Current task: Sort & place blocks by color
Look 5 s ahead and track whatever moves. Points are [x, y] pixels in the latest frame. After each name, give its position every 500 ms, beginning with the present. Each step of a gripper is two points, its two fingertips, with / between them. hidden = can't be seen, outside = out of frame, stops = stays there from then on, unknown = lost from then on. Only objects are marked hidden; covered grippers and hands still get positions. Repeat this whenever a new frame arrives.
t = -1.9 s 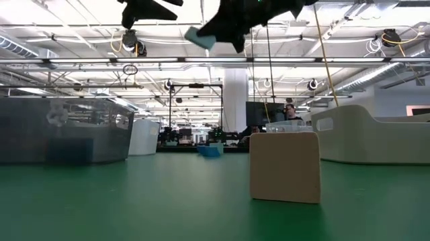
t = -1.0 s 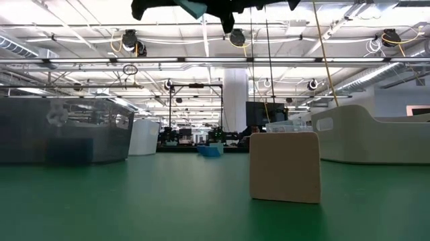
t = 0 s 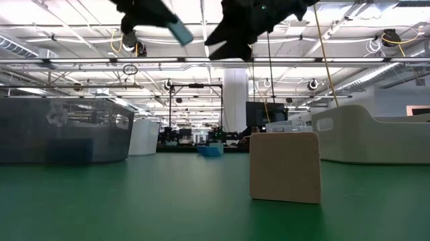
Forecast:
light blue rectangular block: [180, 31] [141, 78] [121, 93] hidden hidden hidden hidden hidden hidden hidden hidden
dark blue wedge block: [211, 151] [211, 151] [211, 151] [211, 151] [212, 151] [213, 151] [211, 138] [207, 116] [205, 83] [203, 48] [198, 39]
robot's left gripper: [174, 27]/[176, 24] [138, 78]/[141, 77] [121, 89]/[125, 89] [111, 92]/[119, 92] [110, 93]/[118, 93] [110, 93]/[118, 93] [111, 93]/[118, 93] [112, 93]/[120, 93] [169, 58]/[173, 50] [179, 38]/[186, 21] [199, 36]/[207, 11]
robot's right gripper: [206, 45]/[210, 58] [213, 79]/[223, 91] [211, 118]/[224, 128] [205, 142]/[220, 145] [208, 145]/[225, 147] [206, 148]/[224, 150] [211, 155]/[222, 154] [207, 136]/[212, 136] [204, 79]/[208, 79] [204, 49]/[206, 48] [197, 31]/[200, 31]

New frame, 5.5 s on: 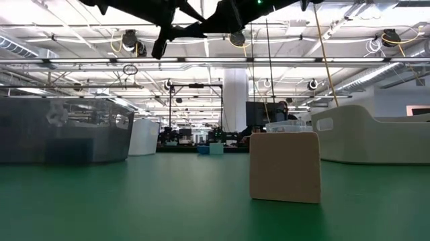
dark blue wedge block: [193, 31] [189, 39] [172, 56] [90, 65] [62, 85] [63, 94] [61, 104] [56, 139] [54, 150] stops
robot's left gripper: [207, 33]/[210, 24] [207, 33]/[209, 26] [186, 64]/[189, 58] [86, 70]/[91, 64] [54, 96]/[61, 93] [58, 106]/[66, 104] [58, 106]/[66, 104] [64, 106]/[66, 105] [52, 105]/[62, 101] stops
robot's right gripper: [197, 31]/[199, 30] [197, 40]/[204, 41] [223, 79]/[230, 78] [224, 93]/[236, 99] [212, 110]/[224, 116] [213, 133]/[226, 135] [213, 131]/[226, 136] [209, 126]/[222, 131] [210, 126]/[224, 132] [207, 139]/[222, 144] [215, 150]/[221, 152]

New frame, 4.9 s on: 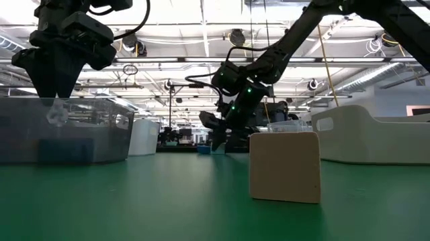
light blue cube: [218, 149] [210, 131] [208, 74] [206, 26] [203, 13] [201, 3] [203, 6] [204, 4] hidden hidden [186, 1]
robot's left gripper: [49, 106]/[64, 100] [85, 103]/[99, 95] [162, 42]/[168, 25] [182, 7]/outside [192, 1]/outside [191, 0]/outside outside outside outside outside outside
robot's right gripper: [214, 151]/[222, 153] [205, 130]/[212, 134] [197, 63]/[200, 72] [209, 11]/[209, 25] outside/[202, 4] outside/[203, 8] outside/[205, 12] outside/[206, 6] outside outside outside/[202, 11]

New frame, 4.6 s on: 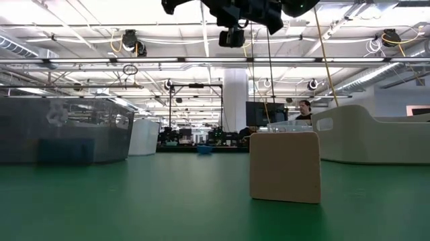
light blue cube: hidden [176, 12] [129, 70] hidden hidden hidden hidden hidden hidden hidden hidden
dark blue half-round block: [205, 149] [205, 149] [205, 149] [205, 149] [205, 149] [203, 149] [194, 149] stops
robot's left gripper: outside [185, 5]/outside [133, 76]/[137, 74] [117, 108]/[124, 110] [116, 124]/[126, 126] [119, 123]/[130, 124] [119, 123]/[129, 124] [118, 124]/[129, 124] [138, 117]/[144, 118] [177, 95]/[183, 94] [182, 117]/[189, 114]
robot's right gripper: outside outside/[201, 19] [201, 66]/[208, 76] [204, 114]/[212, 120] [207, 129]/[214, 132] [205, 132]/[212, 135] [199, 143]/[206, 144] [201, 133]/[209, 137] [229, 93]/[238, 96] [272, 67]/[283, 74] [290, 101]/[302, 107]

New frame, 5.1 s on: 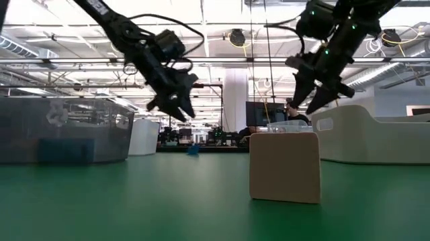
dark blue half-round block: [193, 149] [194, 149] [195, 148] [200, 148] [204, 148] [196, 113] [125, 81] [68, 97] hidden hidden hidden
robot's left gripper: [186, 120]/[194, 116] [189, 136]/[200, 133] [190, 146]/[200, 142] [200, 150]/[209, 146] [204, 148]/[207, 146] [204, 115]/[207, 113] [128, 80]/[129, 78] [64, 102]/[65, 101] [54, 106]/[70, 104] [117, 73]/[133, 56] outside
robot's right gripper: [293, 108]/[306, 113] [295, 113]/[307, 118] [291, 110]/[303, 115] [290, 110]/[302, 115] [288, 108]/[300, 114] [287, 108]/[298, 114] [263, 80]/[271, 92] [273, 55]/[278, 73] [393, 34]/[370, 69] outside outside

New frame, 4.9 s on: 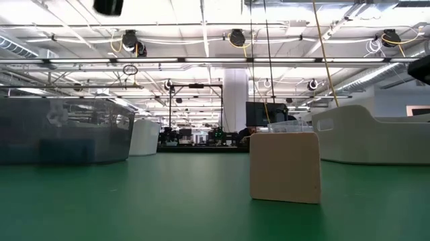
green notched block: hidden hidden hidden hidden hidden [289, 15] [296, 74] hidden hidden hidden hidden
robot's right gripper: outside outside outside outside/[390, 2] outside [285, 13]/[286, 15] [293, 74]/[295, 75] [297, 101]/[303, 101] [287, 96]/[299, 101] [285, 82]/[296, 91] [286, 82]/[295, 91]

